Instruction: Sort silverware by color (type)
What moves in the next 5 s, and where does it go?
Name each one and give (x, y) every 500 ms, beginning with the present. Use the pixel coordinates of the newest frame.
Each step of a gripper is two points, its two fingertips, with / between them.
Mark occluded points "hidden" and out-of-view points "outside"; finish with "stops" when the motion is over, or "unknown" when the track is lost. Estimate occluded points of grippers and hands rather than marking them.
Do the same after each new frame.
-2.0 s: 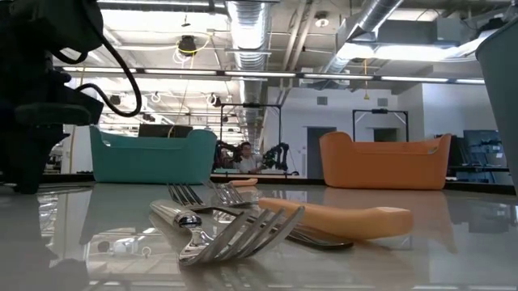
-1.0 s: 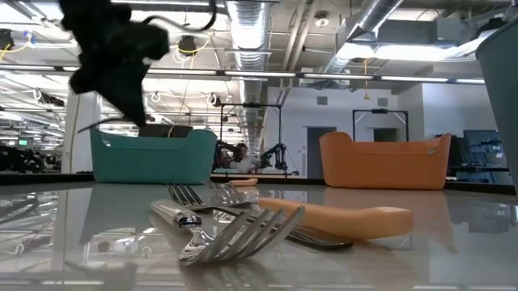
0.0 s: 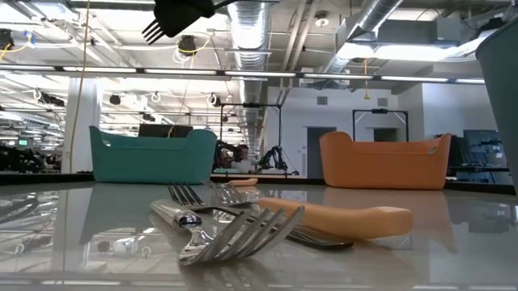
all-metal fork: (198, 13) (185, 9) (177, 5) (173, 2) hidden hidden hidden hidden hidden hidden hidden
robot's left gripper: (218, 8)/(218, 8) (218, 2)/(218, 2) outside outside outside (209, 4)/outside (212, 7)/outside (215, 6)/outside (223, 52)/(218, 42) (277, 109)/(257, 101) (303, 119)/(281, 116)

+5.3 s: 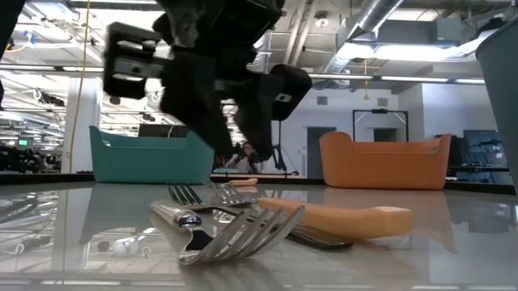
orange-handled fork: (314, 213) (314, 213) (335, 216) (337, 216) (344, 212) (316, 135) (274, 49) (260, 31) (263, 23) (266, 15) (271, 15)
robot's left gripper: (275, 140)/(247, 138) (290, 169)/(272, 171) (291, 189)/(276, 192) (283, 209)/(262, 212) (266, 214)/(264, 214) (297, 116)/(296, 116) (247, 40)/(247, 40) (259, 20)/(259, 20) (259, 18)/(259, 18) stops
robot's right gripper: outside outside outside outside/(488, 7) outside outside outside/(403, 4) outside/(340, 6) outside/(322, 21) outside/(307, 20) (297, 1)/(302, 11)

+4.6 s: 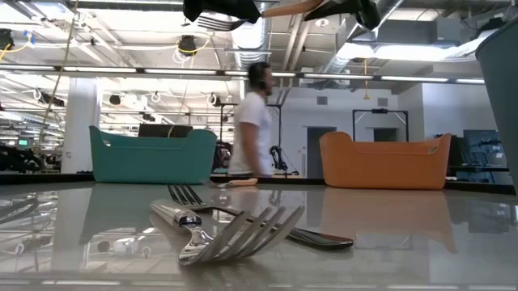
orange-handled fork: (267, 13) (277, 18) (324, 42) (375, 78) (391, 116) (410, 151) (439, 176) (461, 196) (461, 196) (459, 196) (430, 172)
robot's left gripper: (260, 15)/(260, 15) (259, 17)/(260, 16) (226, 21)/(233, 14) (197, 25)/(204, 18) (193, 35)/(201, 29) (193, 34)/(200, 27) (193, 34)/(200, 27) (193, 34)/(200, 28) (195, 33)/(199, 31) (196, 37)/(194, 35) (195, 39)/(193, 36)
robot's right gripper: outside/(306, 20) outside/(300, 7) (334, 25)/(337, 29) (384, 66)/(388, 67) (384, 96)/(390, 99) (381, 88)/(404, 102) (405, 50)/(422, 77) (433, 100)/(470, 115) (426, 155)/(475, 162) (430, 196)/(468, 195) (418, 189)/(424, 190)

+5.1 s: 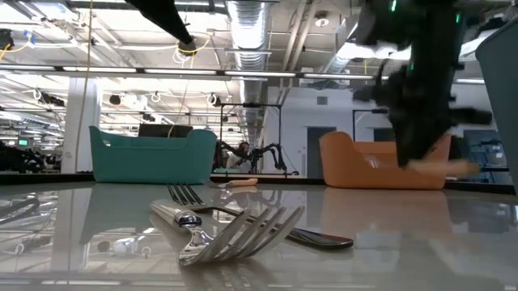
orange-handled fork: (422, 167) (384, 101) (384, 128) hidden hidden hidden hidden hidden hidden hidden hidden
white-handled fork: hidden hidden hidden hidden hidden hidden hidden hidden (12, 184) (60, 135) (170, 67)
robot's left gripper: (195, 39)/(194, 37) (218, 26)/(223, 20) (227, 17)/(237, 6) (226, 15)/(236, 3) (193, 42)/(195, 32) (46, 110)/(6, 98) outside outside outside (43, 143)/(42, 143) (172, 73)/(172, 73)
robot's right gripper: (406, 169)/(411, 170) (374, 100)/(375, 101) (373, 130)/(373, 129) (384, 152)/(380, 148) (380, 106)/(381, 102) (360, 51)/(361, 61) (359, 63)/(359, 71) (356, 67)/(357, 74) (356, 67)/(358, 74) (364, 72)/(365, 78) (363, 71)/(364, 77)

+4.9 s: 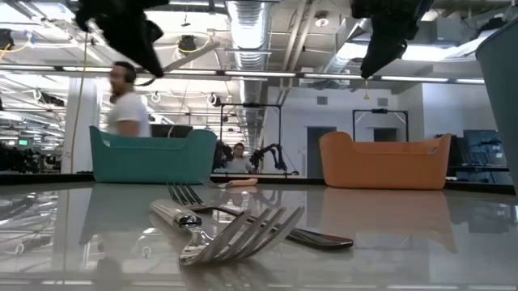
all-metal fork: (257, 220) (257, 220) (257, 220) (257, 220) (257, 220) (257, 220) (257, 220) (256, 220) (252, 219) (247, 219) (270, 179)
white-handled fork: (217, 234) (217, 234) (217, 234) (217, 234) (217, 234) (217, 234) (217, 234) (216, 233) (211, 233) (206, 232) (193, 223)
robot's left gripper: (163, 74)/(163, 74) (159, 104)/(159, 104) (154, 129)/(153, 130) (166, 111)/(168, 111) (186, 74)/(182, 59) (193, 51)/(178, 38) (230, 73)/(206, 60) (243, 174)/(217, 175) (237, 195)/(209, 201) (225, 198)/(219, 199) (244, 168)/(244, 168)
robot's right gripper: (363, 71)/(364, 77) (364, 67)/(365, 75) (372, 58)/(371, 68) (374, 56)/(373, 66) (341, 26)/(344, 42) outside/(314, 18) outside/(448, 8) outside outside/(495, 6) outside outside

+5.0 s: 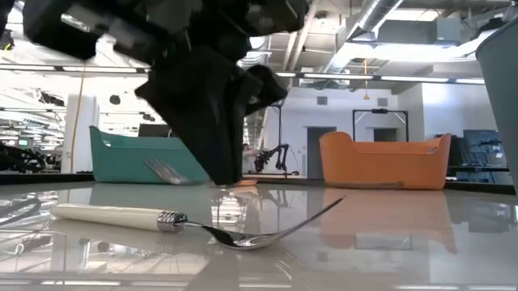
all-metal fork: (270, 179) (229, 103) (248, 65) (266, 27) (282, 8) hidden hidden hidden hidden hidden hidden
robot's left gripper: (244, 168)/(244, 168) (215, 101)/(215, 101) (196, 75)/(196, 75) (256, 32)/(256, 32) outside outside outside outside outside (326, 6)/outside (214, 114)/(177, 94)
robot's right gripper: outside outside/(499, 25) outside/(448, 22) outside/(468, 20) outside outside outside outside outside outside outside

